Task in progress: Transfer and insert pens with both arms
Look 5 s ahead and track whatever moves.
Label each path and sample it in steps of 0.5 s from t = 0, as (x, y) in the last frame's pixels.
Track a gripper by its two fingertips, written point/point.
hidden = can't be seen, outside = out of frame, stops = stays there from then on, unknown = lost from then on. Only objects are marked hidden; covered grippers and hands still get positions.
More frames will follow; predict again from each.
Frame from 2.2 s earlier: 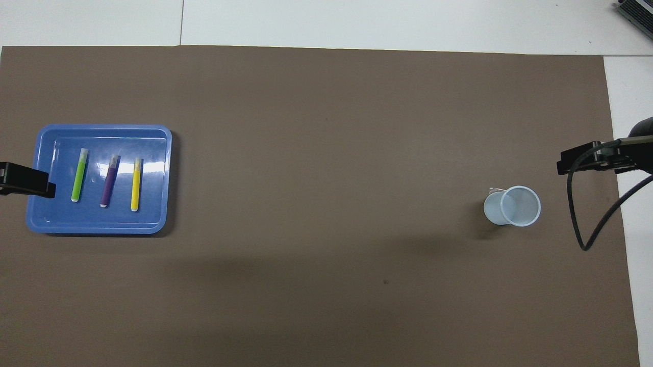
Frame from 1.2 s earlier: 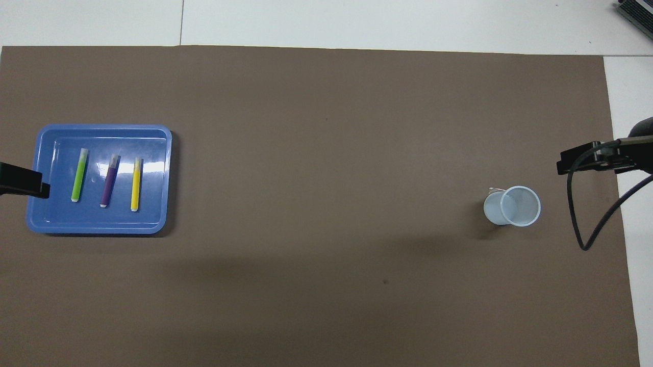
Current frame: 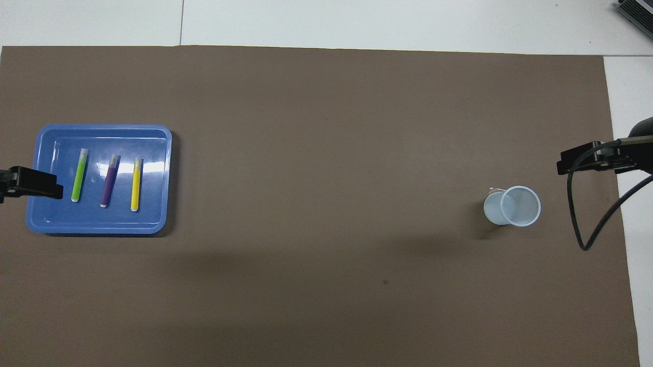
yellow pen: (136, 185) (136, 185) (136, 185) (136, 185) (136, 185) (136, 185) (139, 185) (138, 183) (142, 181) (155, 179) (203, 179)
robot's left gripper: (53, 191)/outside (90, 192)/(43, 196) (121, 179)/(80, 184) (141, 172)/(104, 177) (147, 171)/(115, 175) (150, 171)/(122, 175) (141, 171)/(135, 171) (140, 171)/(134, 172) (140, 163)/(133, 165) (150, 162)/(144, 167) (199, 169)/(195, 176)

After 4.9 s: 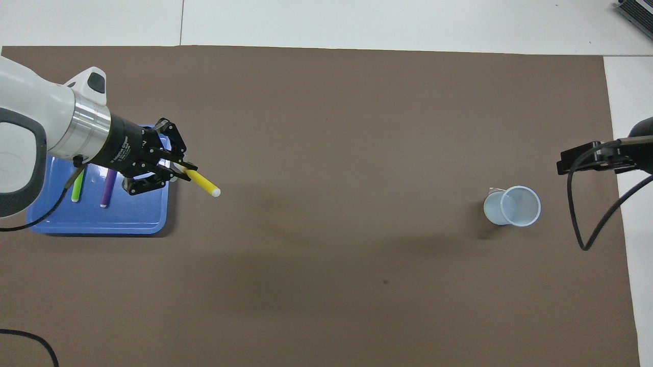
yellow pen: (197, 178) (237, 182) (258, 201) (272, 203) (272, 199) (272, 201) (272, 202) (273, 201) (274, 200) (301, 194) (406, 181)
robot's left gripper: (190, 166)/(185, 173) (228, 175)/(225, 184) (249, 196)/(247, 205) (264, 197)/(263, 206) (265, 194)/(264, 203) (265, 196)/(264, 205) (266, 196)/(265, 204) (266, 196)/(266, 204) (267, 196)/(266, 205) (265, 185)/(263, 221) (258, 194)/(252, 225)
robot's right gripper: (616, 167)/(562, 168) (551, 169)/(498, 180) (484, 164)/(436, 169) (382, 182)/(333, 165) (325, 199)/(276, 186) (303, 200)/(262, 190) (302, 197)/(267, 188) (300, 196)/(268, 189) (287, 193)/(277, 191) (299, 188)/(290, 186) (412, 170)/(404, 171)

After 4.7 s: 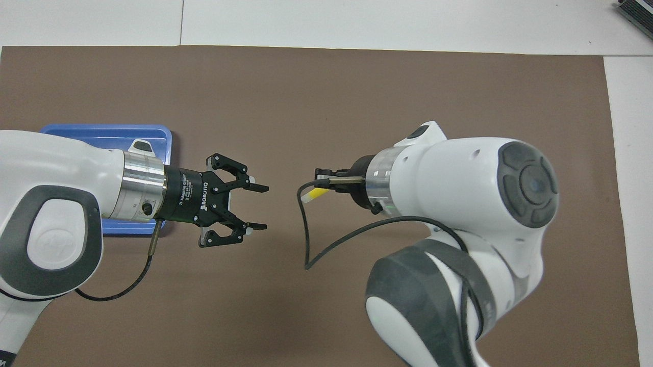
yellow pen: (322, 190) (461, 176) (527, 183) (525, 202) (518, 201) (512, 199) (514, 200) (515, 201) (515, 201) (515, 201) hidden
purple pen: hidden hidden (109, 181) (109, 181) (109, 181) (109, 181) (110, 181) (110, 182) (115, 184) (150, 180) (198, 179)
robot's left gripper: (263, 187)/(261, 224) (247, 201)/(236, 229) (176, 205)/(155, 218) (101, 202)/(79, 205) (92, 189)/(71, 187) (108, 182)/(87, 180) (116, 177)/(98, 174) (111, 172)/(105, 171) (112, 174)/(106, 173) (151, 170)/(145, 173) (198, 170)/(194, 178)
robot's right gripper: (333, 181)/(324, 180) (469, 161)/(460, 164) (545, 166)/(537, 169) (536, 190)/(529, 193) (526, 201)/(519, 204) (535, 199)/(508, 211) (506, 190)/(477, 197) (470, 184)/(438, 179) (445, 165)/(411, 149) (416, 160)/(386, 136) (340, 190)/(304, 169)

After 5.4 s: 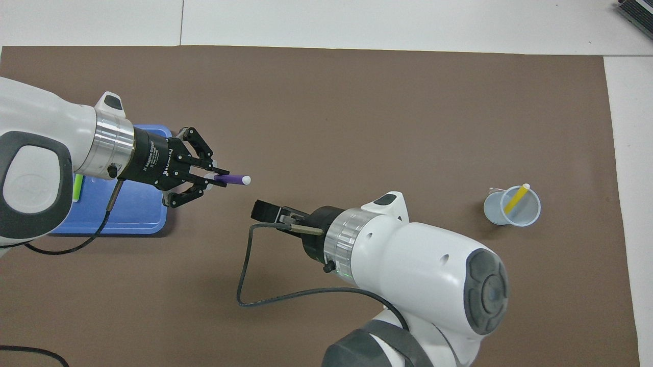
purple pen: (227, 178) (240, 193) (244, 201) (245, 202) (246, 202) (254, 202) (301, 200) (413, 189) (511, 181) (523, 191) (512, 205)
robot's left gripper: (223, 172)/(221, 181) (237, 189)/(236, 198) (243, 194)/(243, 203) (245, 196)/(245, 205) (245, 196)/(245, 205) (247, 197)/(247, 206) (252, 192)/(251, 218) (240, 200)/(234, 225) (159, 220)/(143, 229) (94, 212)/(76, 213) (78, 197)/(59, 194)
robot's right gripper: (299, 223)/(257, 209) (285, 222)/(240, 212) (280, 207)/(238, 197) (273, 203)/(243, 197) (266, 200)/(251, 197) (263, 199)/(255, 197) (301, 195)/(293, 195) (430, 179)/(422, 181) (539, 166)/(531, 169) (534, 179)/(527, 182) (528, 186)/(511, 193)

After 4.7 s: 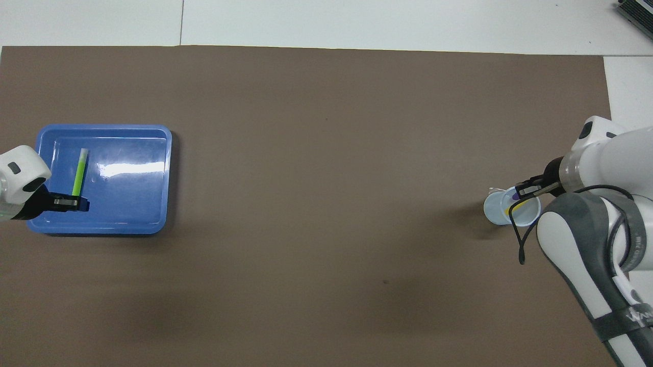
purple pen: (516, 197) (509, 210) (514, 213) hidden hidden hidden hidden (515, 214) stops
green pen: (80, 175) (80, 175) (80, 175) (80, 175) (80, 175) (78, 174) (117, 177) (178, 172) (211, 189) (230, 212) (235, 217)
robot's left gripper: (82, 204)/(65, 203) (84, 191)/(64, 188) (88, 176)/(69, 173) (90, 171)/(71, 167) (83, 168)/(76, 166) (80, 167)/(73, 167) (119, 168)/(112, 171) (174, 163)/(170, 170) (207, 182)/(205, 191) (229, 208)/(228, 217) (236, 211)/(234, 220)
robot's right gripper: (528, 184)/(521, 187) (531, 184)/(507, 193) (489, 181)/(465, 186) (424, 183)/(398, 179) (353, 196)/(325, 185) (335, 200)/(307, 186) (327, 201)/(297, 184) (305, 205)/(274, 188) (283, 209)/(248, 192) (262, 207)/(225, 191) (265, 214)/(228, 200)

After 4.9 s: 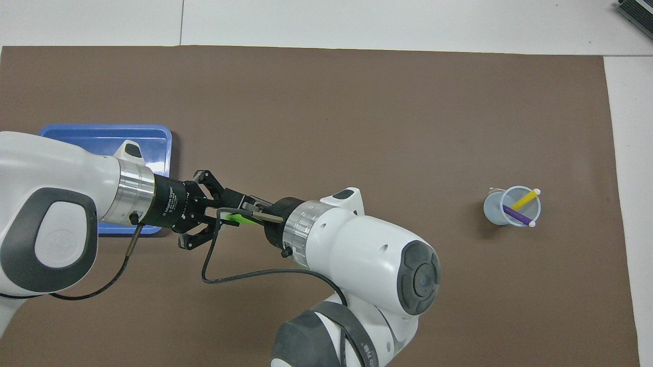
green pen: (235, 217) (235, 218) (235, 218) (235, 217) (236, 216) (236, 216) (239, 216) (297, 202) hidden hidden hidden
robot's left gripper: (236, 211)/(234, 220) (237, 211)/(235, 220) (237, 210)/(236, 220) (238, 210)/(236, 219) (238, 210)/(236, 219) (238, 210)/(236, 219) (238, 210)/(236, 220) (234, 193)/(224, 240) (181, 174)/(176, 223) (114, 154)/(116, 203) (89, 147)/(89, 197)
robot's right gripper: (262, 212)/(226, 197) (269, 213)/(237, 203) (267, 214)/(236, 204) (266, 214)/(237, 205) (260, 215)/(238, 208) (256, 215)/(240, 210) (251, 214)/(243, 211) (295, 200)/(286, 199) (421, 173)/(413, 176) (529, 169)/(522, 174) (542, 190)/(535, 195)

